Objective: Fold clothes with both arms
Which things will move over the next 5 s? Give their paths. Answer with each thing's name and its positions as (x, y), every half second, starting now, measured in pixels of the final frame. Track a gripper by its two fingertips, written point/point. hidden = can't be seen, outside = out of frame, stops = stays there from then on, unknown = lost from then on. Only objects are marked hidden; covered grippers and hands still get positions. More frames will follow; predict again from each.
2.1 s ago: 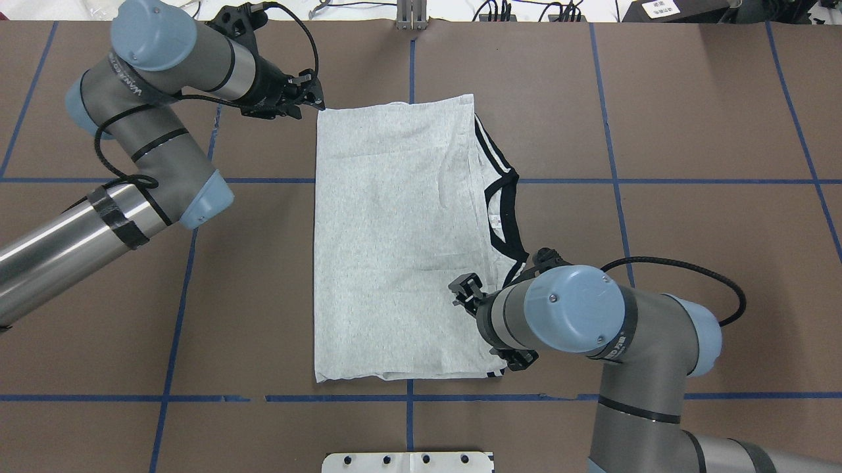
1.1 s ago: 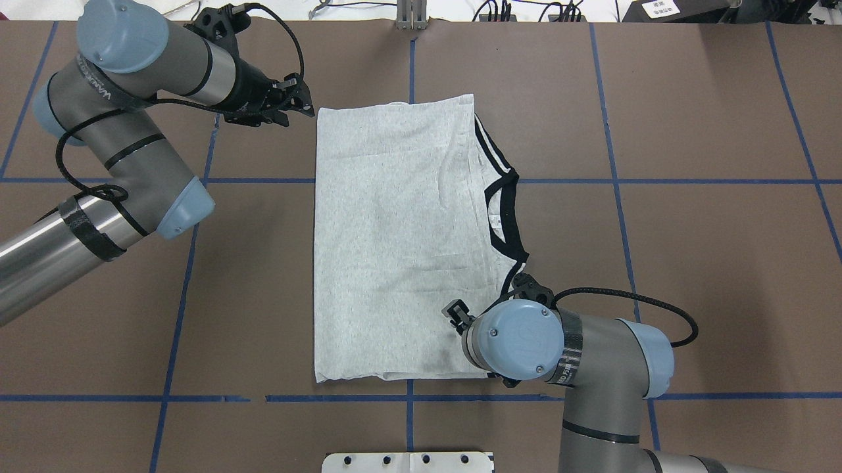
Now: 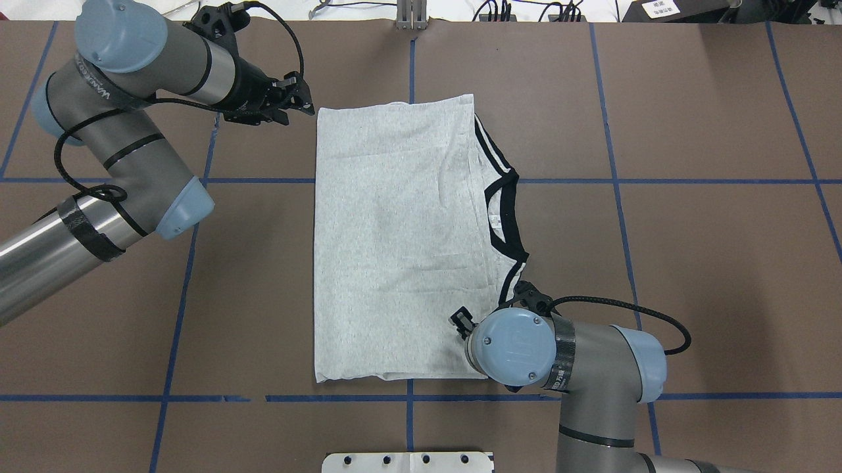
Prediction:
grey T-shirt with black stripes: (409, 242) (409, 242) (409, 242) (410, 244) (412, 251) (414, 257) stops
robot's left gripper: (289, 120)/(313, 111) (288, 120)/(312, 111) (283, 124)/(307, 115) (278, 149)/(301, 138) (299, 252)/(322, 237) (314, 347)/(338, 330) (314, 383)/(338, 366) (307, 397)/(333, 379) (309, 400)/(329, 386) (310, 401)/(328, 388) (316, 396)/(320, 393)
robot's right gripper: (464, 331)/(498, 370) (473, 340)/(490, 359) (476, 345)/(479, 349) (477, 344)/(480, 348) (479, 355)/(482, 360) (478, 366)/(481, 370) stops

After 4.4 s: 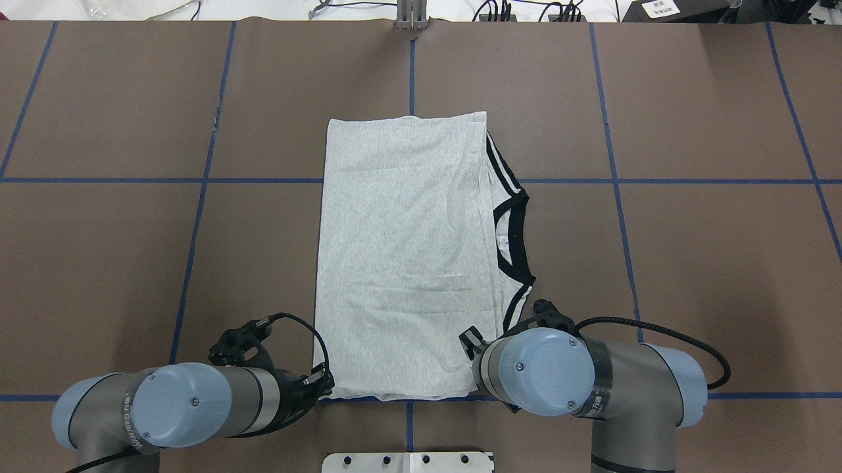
grey T-shirt with black stripes: (414, 259) (415, 263) (416, 266) (417, 267) (418, 259) (417, 231) (417, 221) (417, 215) stops
robot's left gripper: (310, 400)/(328, 388) (313, 399)/(323, 392) (318, 393)/(319, 392) (316, 408)/(317, 408) (299, 319)/(300, 318) (308, 233)/(308, 232) (318, 187)/(318, 187) (318, 156)/(319, 155) (281, 106)/(299, 102) (263, 100)/(287, 96) (200, 95)/(224, 96)
robot's right gripper: (479, 367)/(482, 371) (479, 367)/(482, 371) (479, 368)/(482, 372) (487, 390)/(490, 395) (493, 335)/(496, 340) (487, 259)/(489, 264) (469, 199)/(471, 204) (466, 169)/(468, 174) (490, 100)/(519, 132) (541, 84)/(578, 113) (646, 79)/(690, 100)

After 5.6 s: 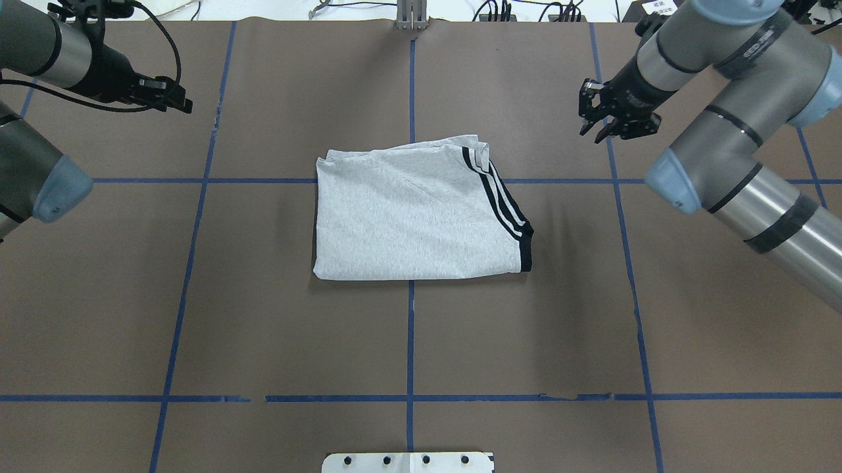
robot's left gripper: (168, 106)/(191, 108) (163, 109)/(187, 110) (164, 109)/(187, 111) (159, 107)/(182, 109) (97, 104)/(121, 108) (17, 107)/(44, 115) outside outside outside outside outside
robot's right gripper: (579, 132)/(596, 141) (489, 171)/(489, 171) (456, 168)/(456, 168) (467, 147)/(467, 147) (519, 110)/(519, 110) (651, 131)/(651, 131) (814, 176)/(814, 176) outside outside outside outside

